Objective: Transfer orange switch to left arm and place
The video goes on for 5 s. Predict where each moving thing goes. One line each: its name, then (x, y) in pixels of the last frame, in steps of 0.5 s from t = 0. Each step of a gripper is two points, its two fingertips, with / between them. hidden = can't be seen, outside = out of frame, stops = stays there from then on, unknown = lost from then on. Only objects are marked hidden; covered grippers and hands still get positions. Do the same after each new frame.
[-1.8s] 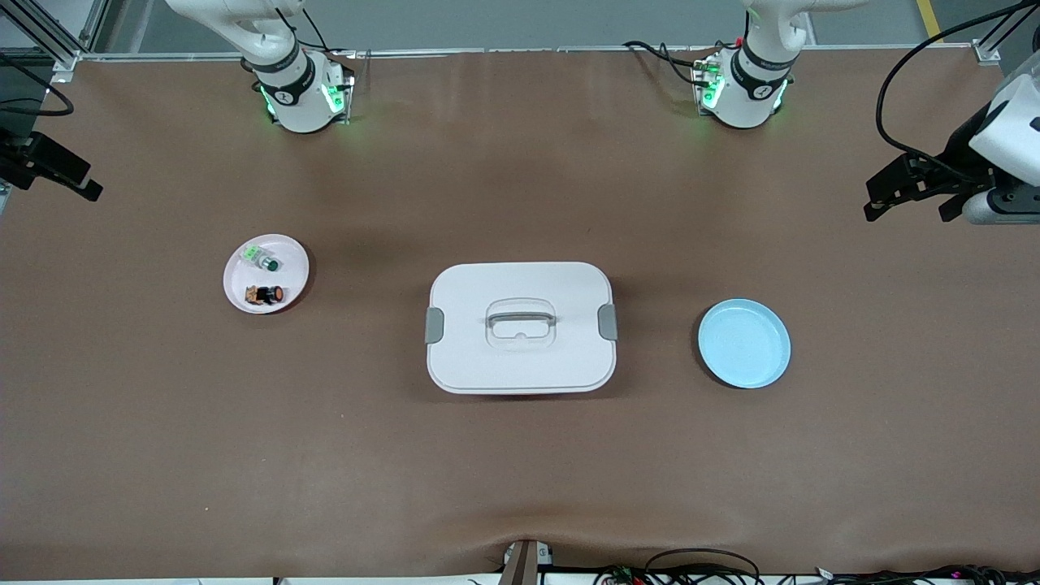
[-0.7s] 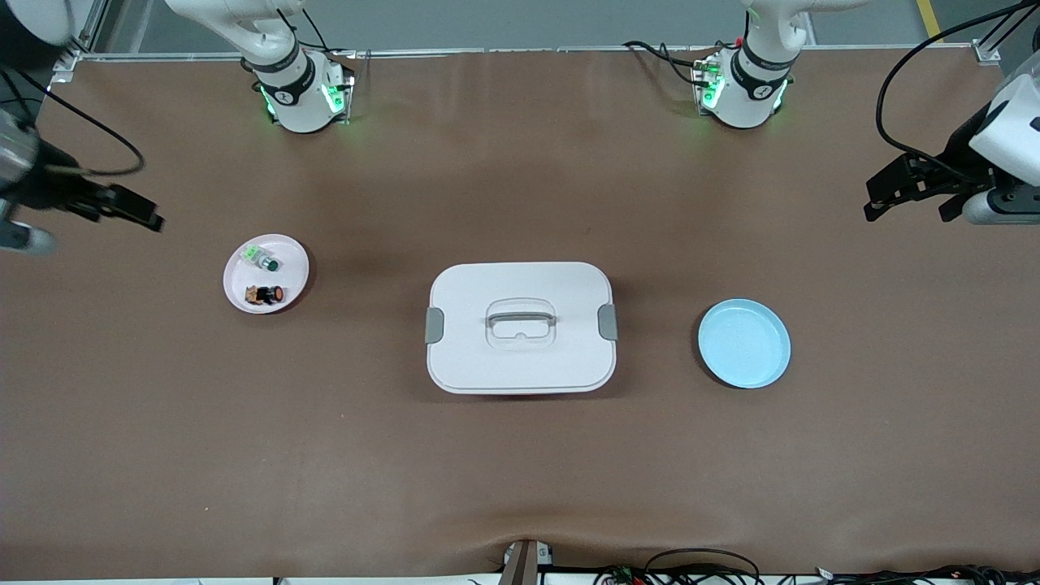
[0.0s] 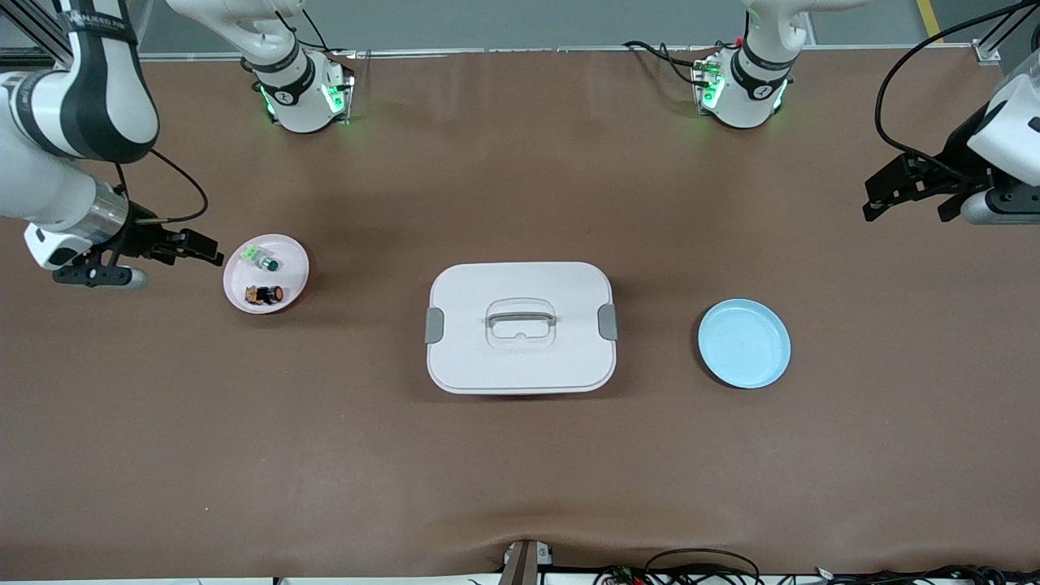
orange and black switch: (265, 294) (265, 294) (265, 294) (265, 294) (265, 294) (265, 294) (265, 294) (265, 287) (294, 267) (379, 236) (473, 214)
robot's left gripper: (869, 215)/(938, 216) (868, 215)/(937, 216) (867, 216)/(936, 217) (877, 219)/(946, 219) (853, 235)/(919, 237) (849, 234)/(915, 237) (848, 235)/(914, 238) (841, 247)/(906, 249) (846, 248)/(911, 250) (845, 248)/(910, 251) (835, 247)/(898, 250)
robot's right gripper: (175, 260)/(219, 261) (205, 283)/(248, 281) (221, 303)/(262, 298) (228, 299)/(268, 295) (239, 295)/(278, 291) (244, 295)/(283, 291) (251, 297)/(280, 294) (253, 287)/(280, 286) (273, 260)/(298, 271) (369, 231)/(390, 257) (470, 193)/(483, 231)

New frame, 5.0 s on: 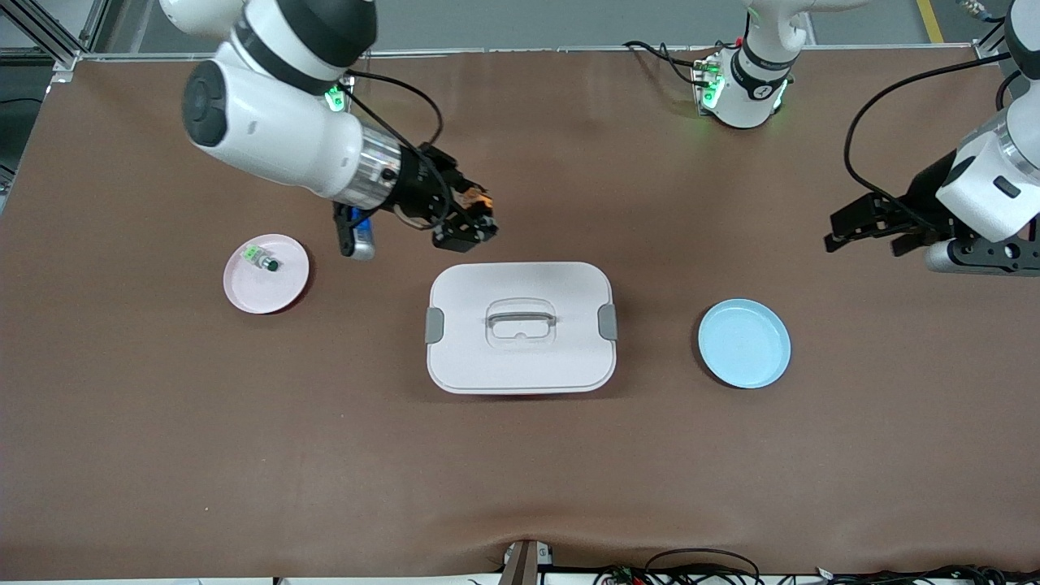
orange and black switch: (479, 213) (532, 234) (564, 227) (597, 214) (615, 209) (625, 206) (658, 234) (714, 285) (756, 324) (784, 356) (758, 365)
robot's left gripper: (830, 246)/(892, 249) (742, 244)/(795, 251) (670, 230)/(721, 241) (618, 203)/(666, 226) (603, 182)/(642, 203) (610, 187)/(637, 203) (616, 194)/(634, 204) (710, 280)/(728, 284) (766, 323)/(784, 329) (792, 346)/(807, 357) (765, 353)/(774, 367)
robot's right gripper: (477, 194)/(489, 233) (541, 219)/(541, 265) (576, 210)/(570, 259) (609, 192)/(603, 240) (630, 192)/(625, 239) (634, 185)/(629, 233) (638, 188)/(631, 238) (624, 186)/(616, 250) (525, 213)/(552, 259) (386, 257)/(434, 279) (222, 300)/(279, 306)

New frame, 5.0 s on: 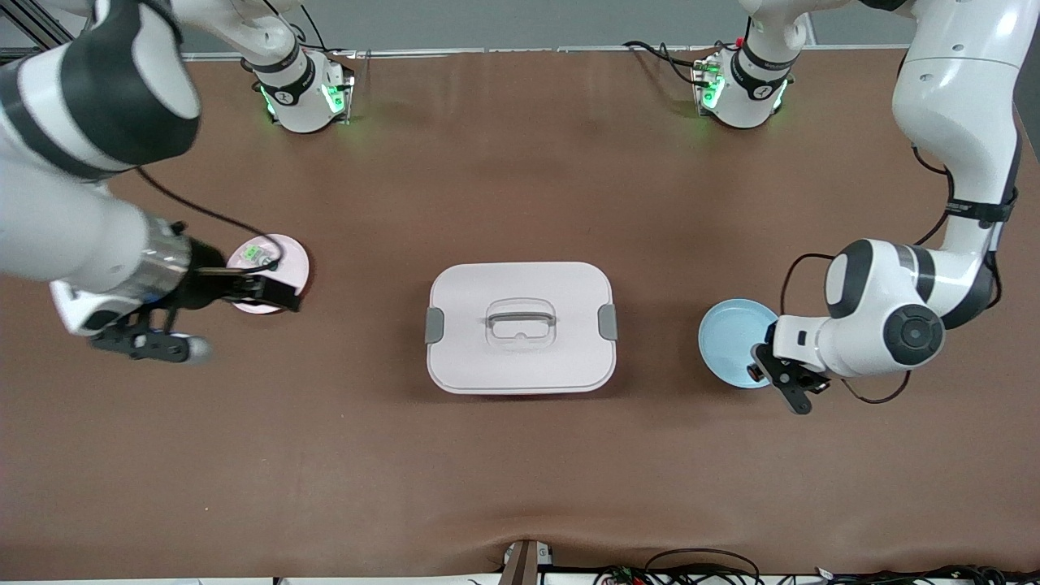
orange and black switch: (759, 366) (747, 354) (740, 347) stops
robot's left gripper: (768, 353)/(777, 367) (754, 345)/(759, 360) (751, 338)/(753, 353) (743, 330)/(747, 355) (761, 335)/(785, 378) (806, 346)/(858, 376) (846, 320)/(911, 331) (889, 282)/(960, 287) (931, 270)/(1001, 271) (871, 229)/(940, 228) (877, 196)/(947, 198)
robot's right gripper: (235, 297)/(291, 304) (90, 306)/(152, 308) (20, 296)/(86, 299) (10, 296)/(78, 300) (7, 293)/(75, 296) (6, 274)/(75, 277) outside/(60, 259) (12, 238)/(80, 241) (20, 236)/(87, 239) (27, 234)/(91, 236) (29, 233)/(92, 235)

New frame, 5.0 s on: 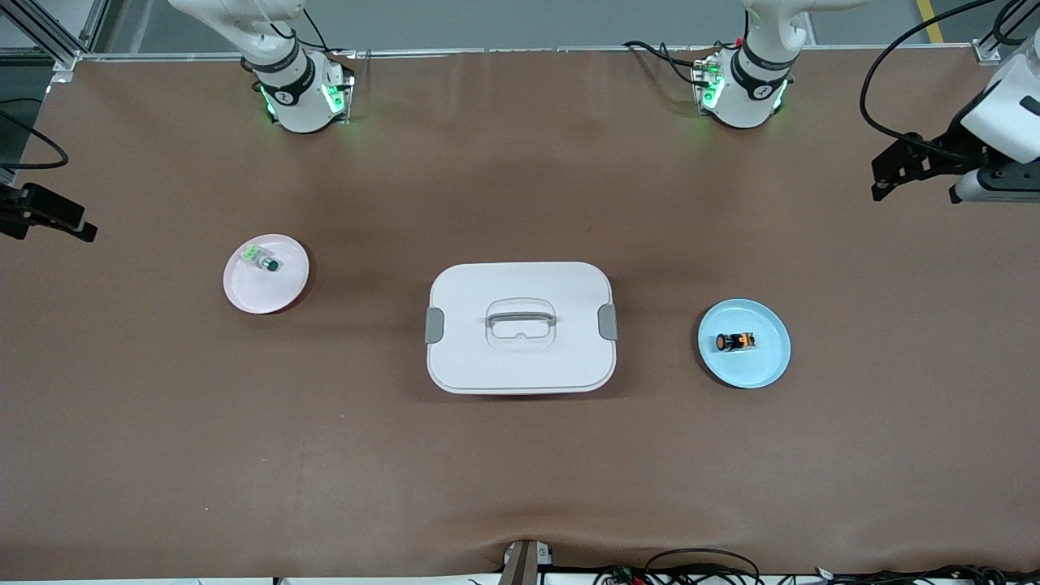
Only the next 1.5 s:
robot's left gripper: (878, 196)/(949, 198) (885, 182)/(959, 185) (880, 179)/(953, 181) (883, 178)/(956, 176)

